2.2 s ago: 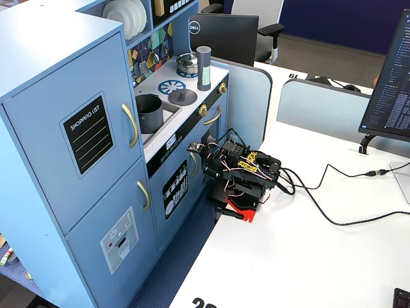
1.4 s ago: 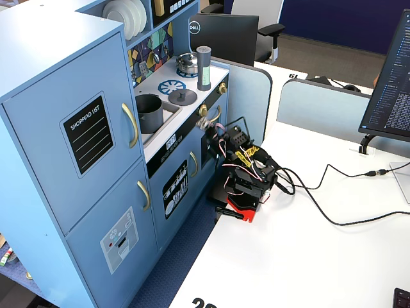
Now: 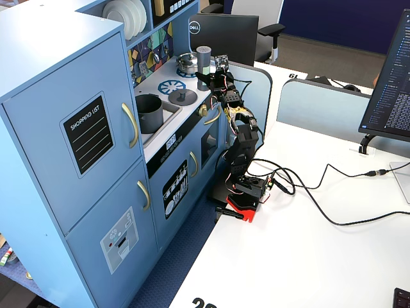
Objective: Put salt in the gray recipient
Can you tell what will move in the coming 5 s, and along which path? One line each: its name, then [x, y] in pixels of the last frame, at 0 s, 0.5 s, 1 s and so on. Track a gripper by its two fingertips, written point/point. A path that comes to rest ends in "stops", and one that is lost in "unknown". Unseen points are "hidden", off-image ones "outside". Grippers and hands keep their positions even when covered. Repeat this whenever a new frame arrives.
gray salt shaker with green label: [204, 69] [203, 67] [203, 66] [185, 70] [164, 75] [146, 81] [144, 87] [142, 92] [141, 88] [140, 85] [175, 57]
black robot gripper: [195, 74]/[211, 75] [194, 69]/[209, 70] [192, 64]/[207, 65] [176, 64]/[187, 71] [157, 66]/[162, 79] [141, 68]/[142, 87] [140, 76]/[138, 94] [138, 82]/[136, 99] [136, 77]/[136, 95] [133, 72]/[135, 91] [172, 50]/[178, 62]

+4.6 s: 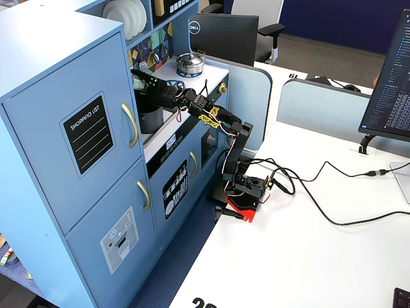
gray salt shaker with green label: [140, 84] [184, 50] [190, 56] [195, 62] [200, 67] [202, 68] [204, 69] stops
black robot gripper: [133, 71]/[135, 90] [181, 45]/[188, 55] [185, 52]/[195, 59] [188, 59]/[201, 63] [191, 65]/[206, 66] [192, 64]/[207, 66] [190, 66]/[209, 66] [198, 76]/[212, 76] [201, 122]/[207, 123] [201, 173]/[204, 174] [206, 179]/[208, 180]

